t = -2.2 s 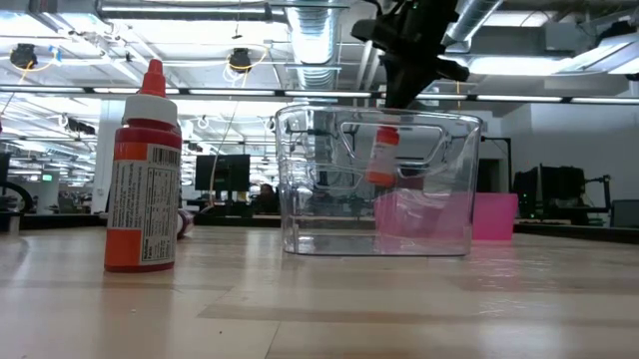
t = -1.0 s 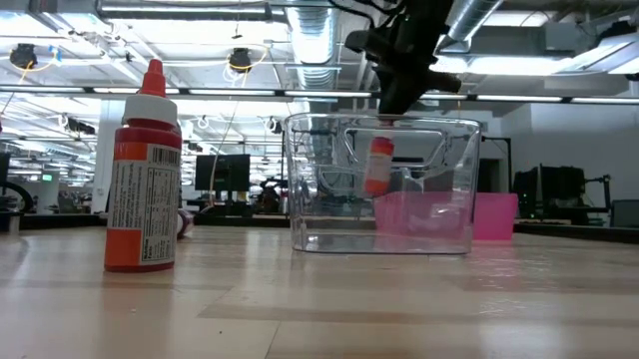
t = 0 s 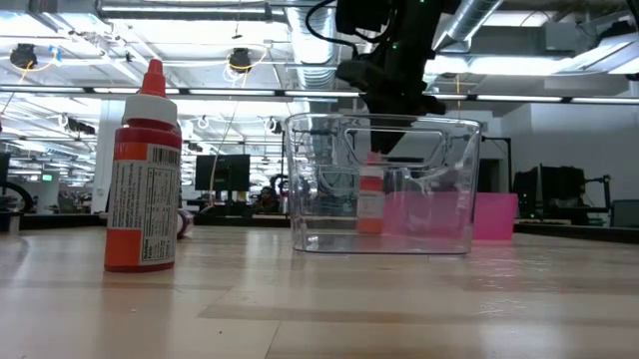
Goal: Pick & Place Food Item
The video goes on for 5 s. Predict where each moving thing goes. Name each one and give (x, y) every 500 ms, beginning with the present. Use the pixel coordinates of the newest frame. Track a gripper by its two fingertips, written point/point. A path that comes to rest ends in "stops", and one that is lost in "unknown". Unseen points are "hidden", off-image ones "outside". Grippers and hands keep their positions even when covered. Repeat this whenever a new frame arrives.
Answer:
large red food coloring bottle: hidden hidden hidden hidden hidden hidden hidden hidden hidden (368, 85) (375, 100)
robot's right gripper: (378, 151)/(384, 152) (385, 96)/(392, 100) outside outside outside outside outside outside (571, 60)/(575, 67) (415, 39)/(421, 47) (375, 93)/(379, 98)

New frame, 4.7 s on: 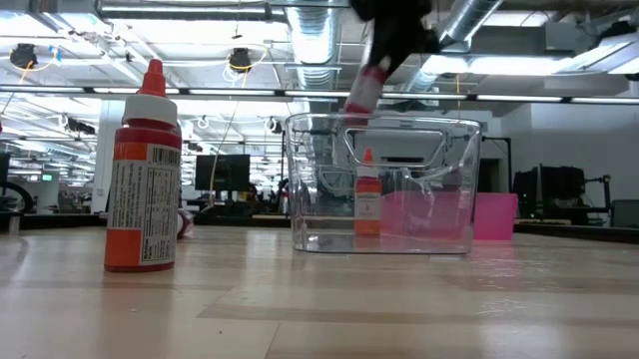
large red food coloring bottle: (368, 85) (380, 111) (392, 136) (404, 159) (418, 172) (419, 175) (406, 183) stops
robot's right gripper: (380, 68)/(386, 74) (385, 88)/(387, 93) (404, 110)/(406, 113) (407, 134)/(410, 136) (428, 144)/(431, 146) (423, 148)/(427, 151) (413, 145)/(418, 150) (418, 128)/(424, 135) (427, 23)/(431, 40) (457, 24)/(456, 40) (507, 65)/(502, 80)

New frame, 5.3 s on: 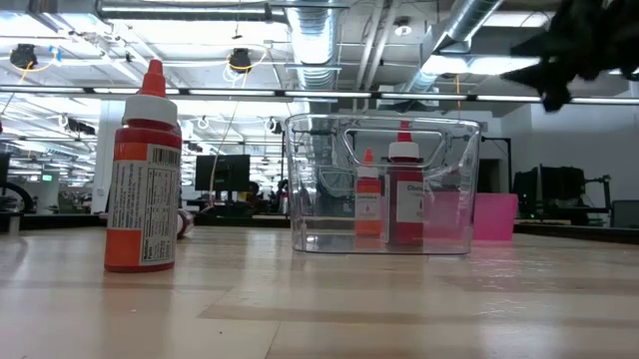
small orange food coloring bottle: (146, 173) (146, 173) (146, 173) (146, 173) (146, 173) (146, 173) (146, 173) (146, 173) (151, 173) (186, 129) (260, 72)
robot's left gripper: outside outside outside outside (138, 85)/(120, 70) (133, 37)/(92, 4) (174, 63)/(101, 14) (191, 117)/(125, 84) (183, 135)/(137, 113) (192, 123)/(166, 108) (259, 44)/(252, 33)
robot's right gripper: (507, 57)/(500, 75) (527, 80)/(516, 93) (530, 97)/(518, 106) (530, 105)/(521, 111) stops

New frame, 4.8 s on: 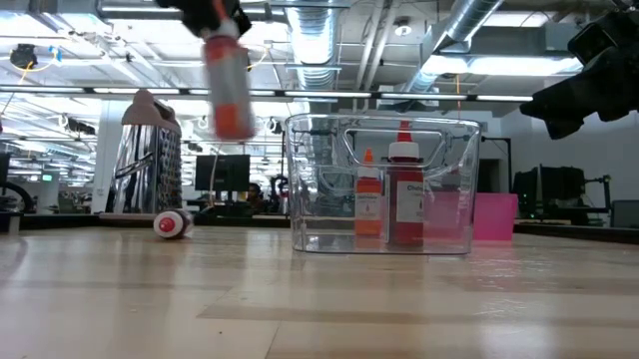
small orange food coloring bottle: (227, 73) (296, 99) (319, 169) (330, 177) (329, 185) (330, 190) stops
robot's left gripper: (233, 50)/(220, 35) (305, 87)/(302, 81) (323, 145)/(320, 141) (332, 154)/(330, 151) (332, 164)/(329, 161) (332, 169)/(329, 167) (333, 168)/(330, 165) (336, 167)/(332, 164) (346, 146)/(342, 142) (277, 48)/(265, 32) (143, 67)/(126, 47)

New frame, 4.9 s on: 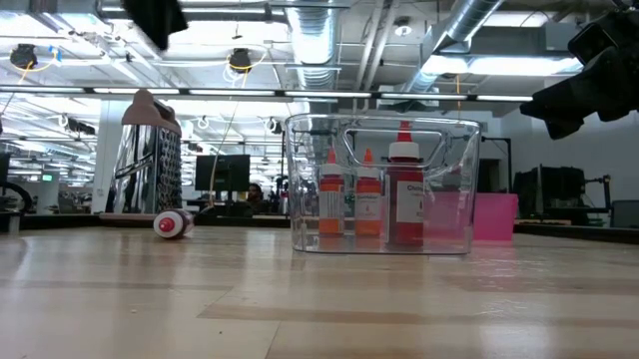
small red food coloring bottle: (174, 223) (174, 223) (174, 223) (173, 223) (171, 223) (178, 216) (187, 213) (205, 224) (211, 226) (215, 226) (218, 226)
robot's left gripper: (164, 50)/(149, 28) (155, 149)/(126, 145) (192, 208)/(161, 211) (172, 210)/(136, 211) (163, 232)/(141, 234) (164, 230)/(162, 230) (233, 164)/(233, 164) (243, 83)/(242, 83) (257, 170)/(231, 170) (264, 210)/(245, 212) (243, 232)/(222, 236)

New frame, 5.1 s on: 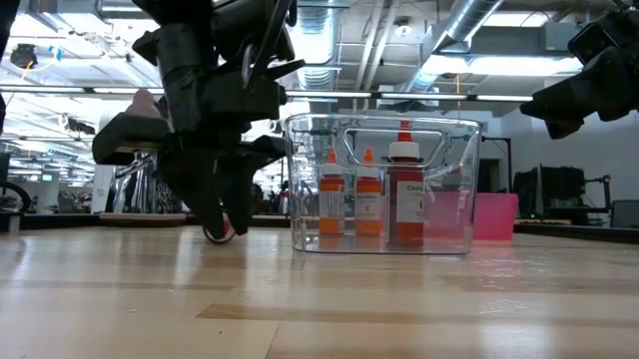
small red food coloring bottle: (219, 226) (206, 226) (196, 225) (190, 224) (186, 224) (182, 224) (185, 224) (182, 224) (184, 218) (211, 176) (243, 133)
robot's left gripper: (240, 235)/(220, 238) (244, 234)/(233, 237) (247, 228)/(246, 228) (250, 162)/(250, 162) (220, 216)/(196, 219) (226, 228)/(208, 231) (227, 228)/(214, 230) (223, 245)/(211, 248) (226, 238)/(222, 239) (258, 131)/(257, 130) (285, 72)/(285, 72)

